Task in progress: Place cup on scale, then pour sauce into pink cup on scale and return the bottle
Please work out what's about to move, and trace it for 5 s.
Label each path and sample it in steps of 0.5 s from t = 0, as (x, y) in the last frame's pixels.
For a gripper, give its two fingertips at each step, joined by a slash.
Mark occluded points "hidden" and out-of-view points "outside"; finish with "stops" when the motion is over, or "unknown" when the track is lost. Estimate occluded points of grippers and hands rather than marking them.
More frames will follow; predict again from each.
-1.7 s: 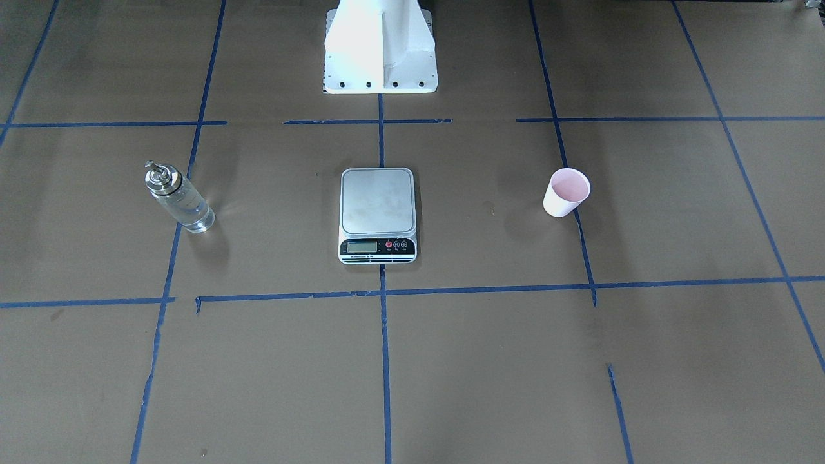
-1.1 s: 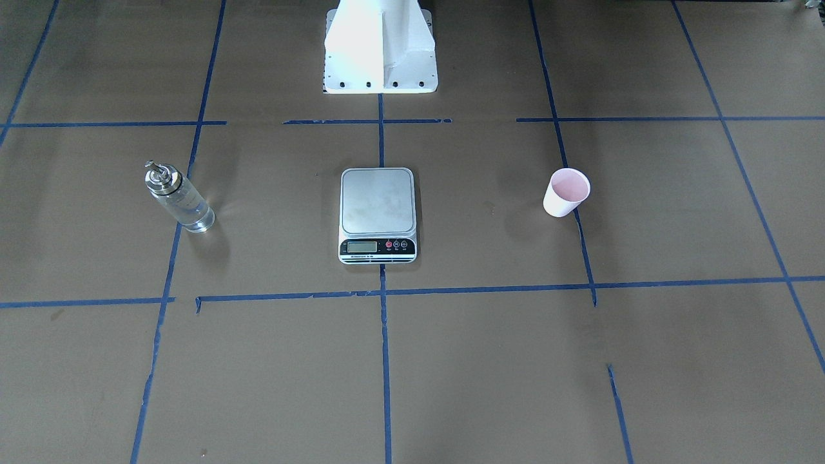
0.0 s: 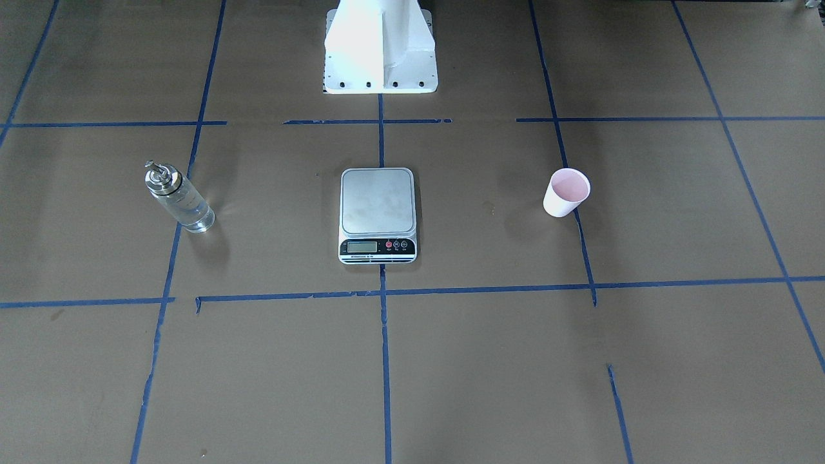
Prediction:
pink cup: (566, 192) (566, 192) (566, 192) (566, 192) (566, 192) (566, 192) (567, 194) (527, 203) (483, 212) (440, 219) (411, 208)
robot's left gripper: outside outside outside (807, 180)/(755, 162) (658, 183)/(617, 173) (599, 192)/(575, 190) (596, 205)/(577, 205) (584, 204)/(583, 204) (564, 228)/(563, 228) (456, 223)/(454, 223) (412, 210)/(410, 210)

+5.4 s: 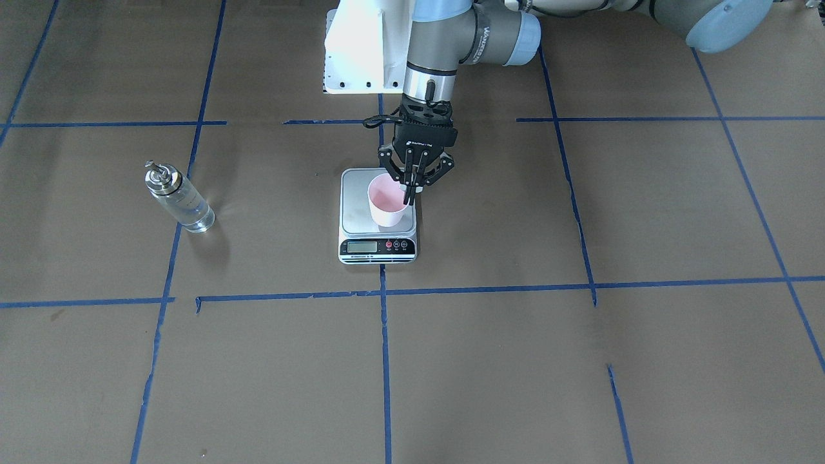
robot's left gripper: (408, 208)/(406, 208) (402, 203)/(401, 202) (404, 202)/(398, 201) (412, 200)/(389, 197) (428, 189)/(377, 177) (527, 224)/(472, 207) (748, 253)/(683, 227) outside outside outside outside
robot's right gripper: outside outside outside outside outside outside outside (41, 115)/outside (125, 91)/(72, 105) (180, 108)/(130, 117) (213, 149)/(166, 155)

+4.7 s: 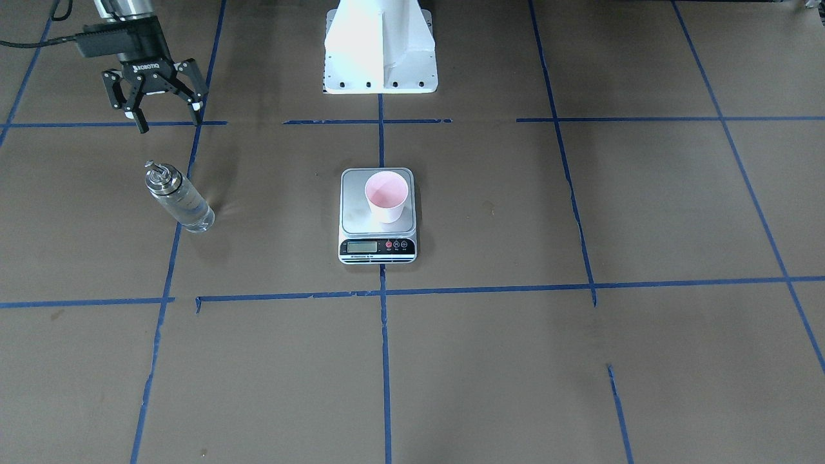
clear bottle with metal spout: (181, 198) (181, 198) (181, 198) (181, 198) (181, 198) (180, 199) (178, 200) (176, 198) (174, 195) (197, 193) (231, 190)
robot's right gripper: (197, 125)/(148, 132) (215, 159)/(169, 165) (214, 178)/(167, 186) (203, 196)/(154, 202) (206, 200)/(156, 206) (208, 204)/(158, 210) (200, 210)/(163, 214) (197, 209)/(160, 212) (194, 208)/(155, 212) (206, 208)/(165, 213) (231, 210)/(191, 213)

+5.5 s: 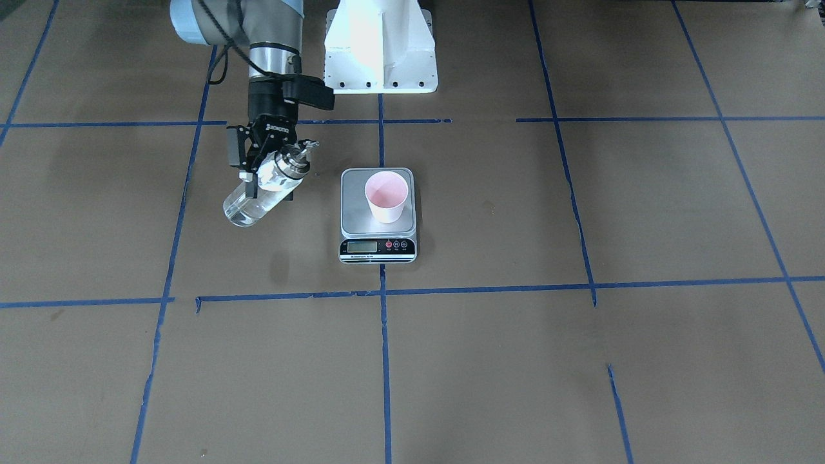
clear bottle with metal spout: (267, 187) (275, 188) (284, 190) (292, 197) (294, 203) (293, 205) (292, 205) (292, 204) (293, 203) (294, 201) (297, 182)
robot's right gripper: (286, 199)/(254, 198) (298, 199)/(279, 193) (293, 202)/(284, 195) (302, 207)/(297, 201) (298, 218)/(298, 212) (297, 219)/(297, 212) (296, 219)/(296, 212) (296, 219)/(296, 212) (296, 219)/(296, 212) (300, 217)/(297, 209) (309, 197)/(290, 190)

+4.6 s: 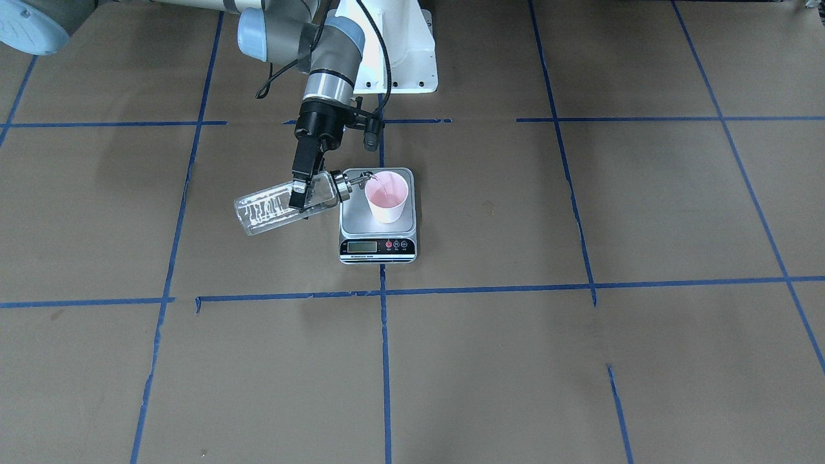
clear bottle with metal spout: (294, 201) (297, 179) (268, 175) (234, 174) (209, 177) (195, 187) (187, 193) (179, 198) (178, 199) stops
robot's right gripper: (301, 216)/(296, 208) (310, 194)/(290, 188) (316, 172)/(280, 173) (273, 178)/(236, 185) (228, 189)/(192, 195) (217, 199)/(182, 203) (206, 205)/(170, 208) (199, 211)/(163, 213) (198, 212)/(162, 214) (198, 213)/(160, 215) (202, 211)/(151, 213)

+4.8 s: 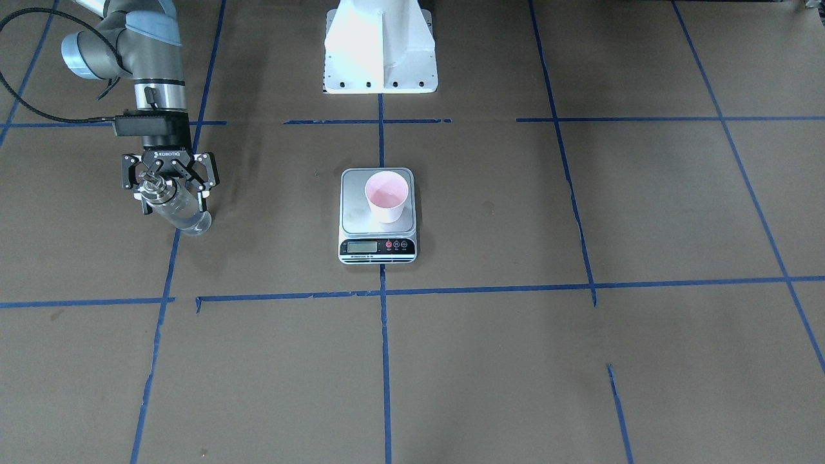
robot's right gripper: (200, 213)/(154, 215) (200, 212)/(150, 213) (200, 210)/(150, 211) (209, 199)/(160, 201) (206, 182)/(159, 186) (167, 168)/(121, 175) (85, 196)/(31, 204) outside outside outside outside

